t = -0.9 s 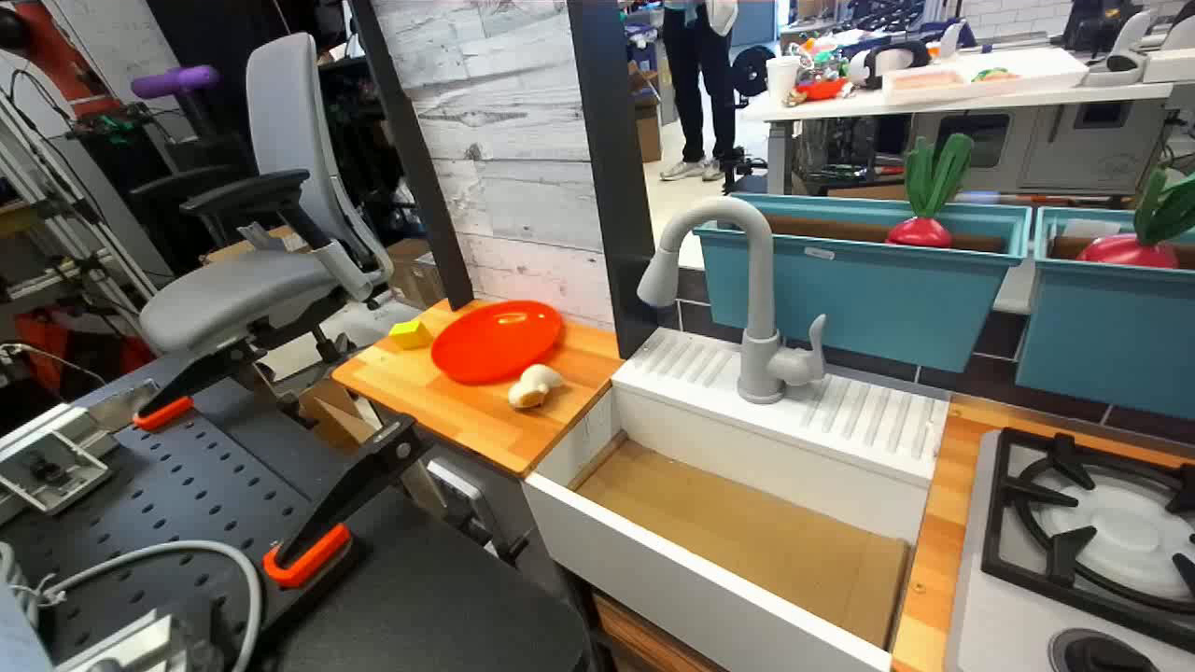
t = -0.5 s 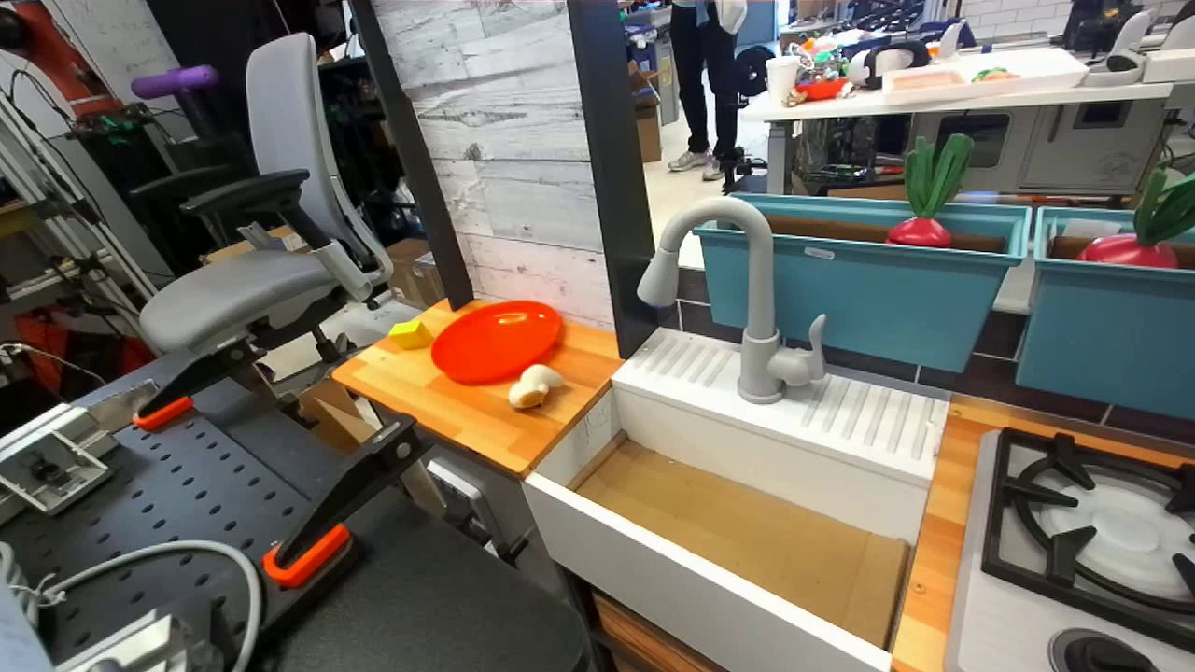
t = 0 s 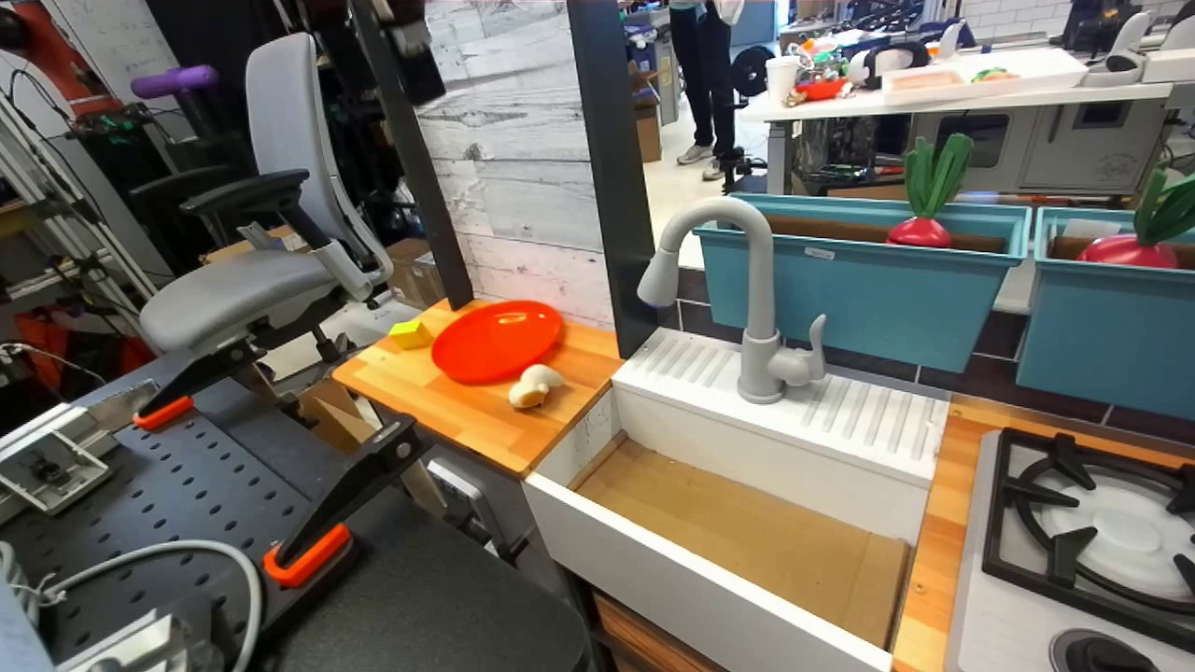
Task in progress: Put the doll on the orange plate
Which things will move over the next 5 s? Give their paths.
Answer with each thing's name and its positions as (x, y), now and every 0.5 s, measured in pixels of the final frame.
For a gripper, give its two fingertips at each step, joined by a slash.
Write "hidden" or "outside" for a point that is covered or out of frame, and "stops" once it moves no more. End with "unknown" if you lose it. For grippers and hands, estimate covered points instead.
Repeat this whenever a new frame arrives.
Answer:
small cream plush doll: (534, 386) (534, 386) (534, 386) (534, 386) (538, 388) (546, 388) (545, 371) (528, 331) (515, 335) (502, 339) (493, 342)
gripper: (428, 94)/(366, 89) (459, 307)/(407, 283) (497, 391)/(450, 362) (539, 404)/(494, 377) (564, 406)/(520, 380) (566, 407)/(543, 394) (562, 396)/(554, 391) (534, 334)/(526, 330) (493, 308)/(486, 305) (488, 334)/(481, 332) (508, 351)/(482, 340)

